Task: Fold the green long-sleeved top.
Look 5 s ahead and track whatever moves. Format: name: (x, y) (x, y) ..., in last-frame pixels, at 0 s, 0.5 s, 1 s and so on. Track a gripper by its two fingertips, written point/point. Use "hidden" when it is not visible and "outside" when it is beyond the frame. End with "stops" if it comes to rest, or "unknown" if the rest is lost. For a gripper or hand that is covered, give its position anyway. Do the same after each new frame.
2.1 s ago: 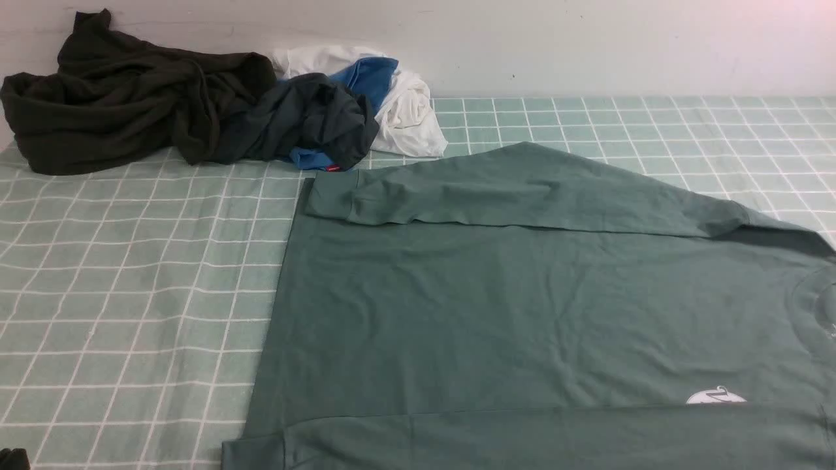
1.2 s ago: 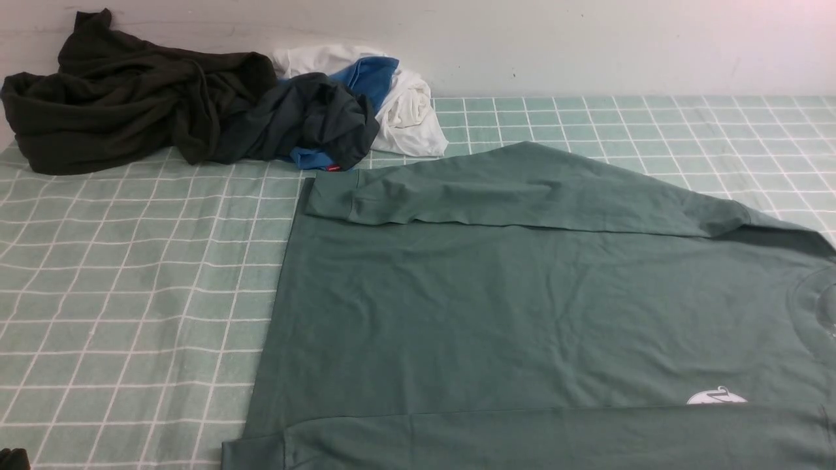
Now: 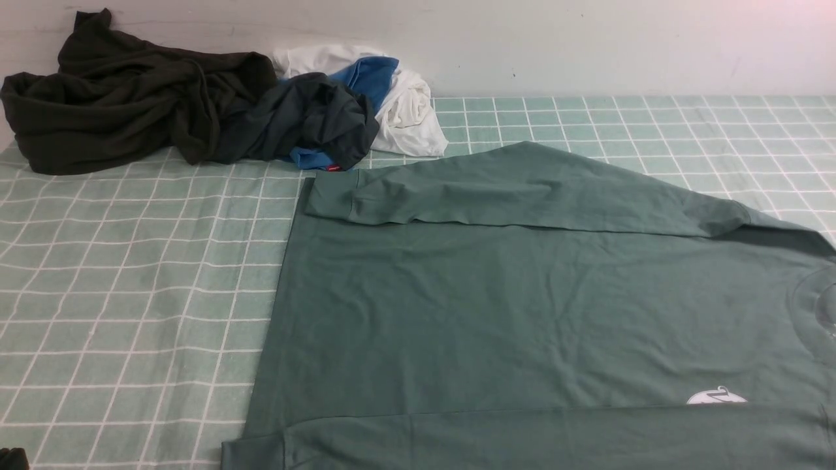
robot's left gripper: (21, 462)/(21, 462) (79, 434)/(79, 434) (71, 405)/(71, 405) (105, 385)/(107, 386) (252, 433)/(278, 469) (300, 424)/(316, 446) (322, 353)/(322, 353) (365, 223)/(365, 223) (343, 216)/(366, 234) (295, 181)/(332, 192) (311, 196)/(340, 203)
robot's right gripper: outside outside outside outside outside (785, 441)/(785, 441) (765, 410)/(765, 409) (793, 391)/(793, 390) (793, 383)/(793, 382) (784, 350)/(784, 350) (786, 356)/(786, 356)

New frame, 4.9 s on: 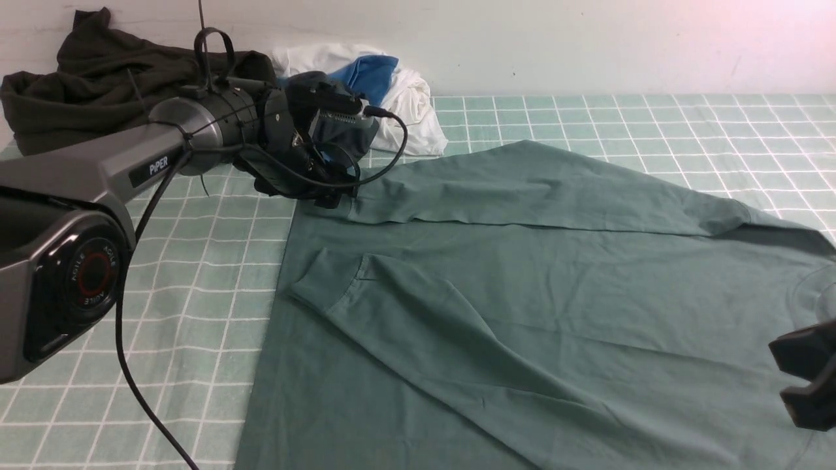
green long-sleeved top: (541, 328) (541, 328) (541, 328) (541, 328) (541, 328) (539, 328) (533, 334) (533, 343) stops
robot's left gripper: (307, 192)/(341, 201) (327, 205)/(333, 206) (326, 192)/(331, 194) (314, 191)/(348, 200) (326, 199)/(336, 202) (323, 178)/(325, 179) (266, 221)/(268, 221) (243, 406)/(247, 407) outside outside outside
robot's right gripper: (785, 355)/(785, 355) (786, 358)/(786, 358) (786, 360)/(786, 360) (786, 361)/(786, 361) (786, 361)/(786, 361) (786, 361)/(786, 361) (771, 374)/(771, 374) (772, 387)/(772, 386) (791, 452)/(791, 452) stops

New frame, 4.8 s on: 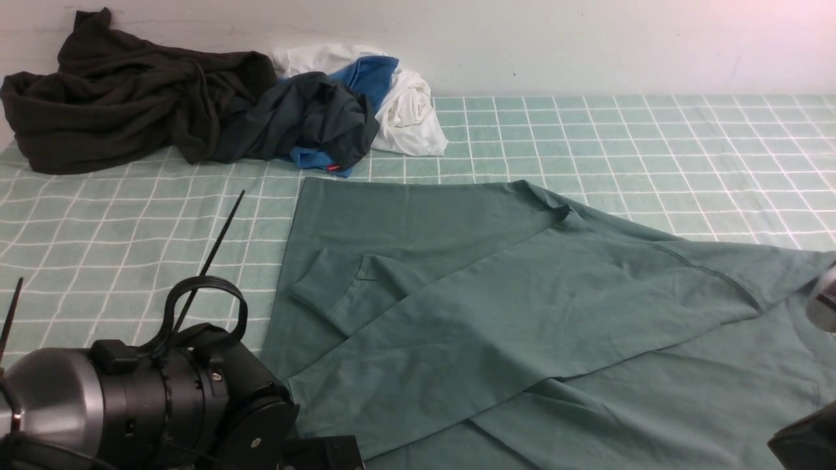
green long-sleeved top: (533, 343) (533, 343) (522, 349) (507, 356) (507, 356) (507, 356) (507, 356) (507, 315) (507, 283) stops
robot's left gripper: outside outside outside outside outside outside outside (202, 355)/(203, 357) (244, 176)/(246, 177) (264, 186)/(268, 190) (237, 169)/(268, 188)
robot's right gripper: (786, 453)/(786, 453) (786, 453)/(786, 453) outside outside outside outside outside (721, 322)/(722, 319) (668, 213)/(669, 211) (628, 209)/(638, 201) (551, 236)/(571, 224)

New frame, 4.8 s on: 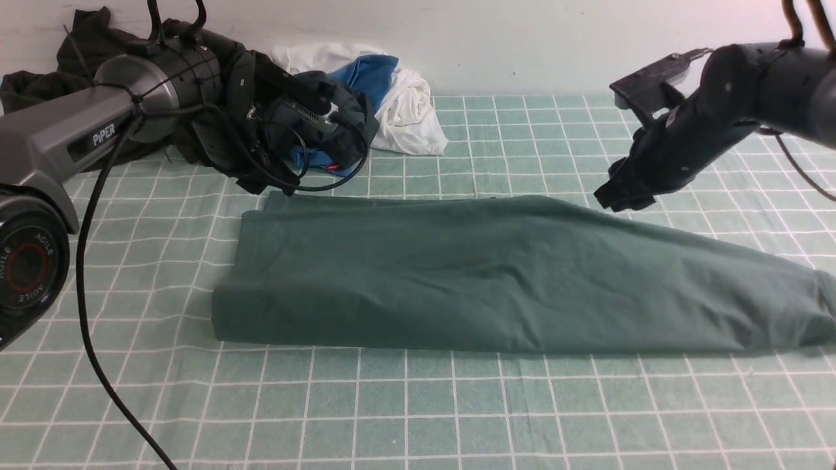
green long-sleeved top: (503, 279) (503, 279) (503, 279) (503, 279) (503, 279) (508, 274) (499, 257) (424, 277) stops
robot's left gripper: (243, 168)/(265, 184) (258, 230)/(275, 240) (256, 306)/(256, 306) (264, 312)/(264, 312) (264, 312)/(264, 312) (243, 271)/(243, 271) (125, 183)/(125, 183) (4, 269)/(4, 269) outside outside outside
robot's right gripper: (608, 208)/(629, 196) (536, 232)/(557, 223) (718, 217)/(742, 211) (832, 300)/outside (797, 332)/outside outside (629, 72)/(632, 71) (314, 218)/(321, 213) (361, 193)/(399, 167) (480, 198)/(484, 195) (673, 169)/(673, 168)

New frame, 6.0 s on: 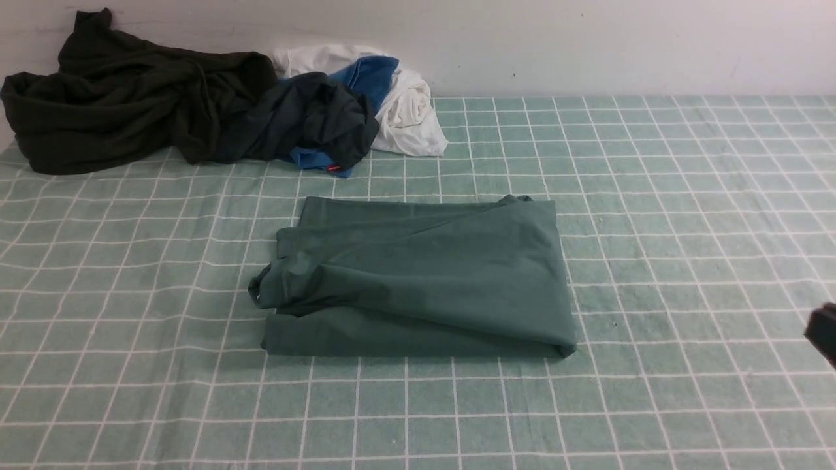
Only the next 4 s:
robot's left gripper: outside outside outside outside outside (27, 462)/(27, 462) stops
robot's right gripper: (826, 322)/(826, 322) outside outside stops

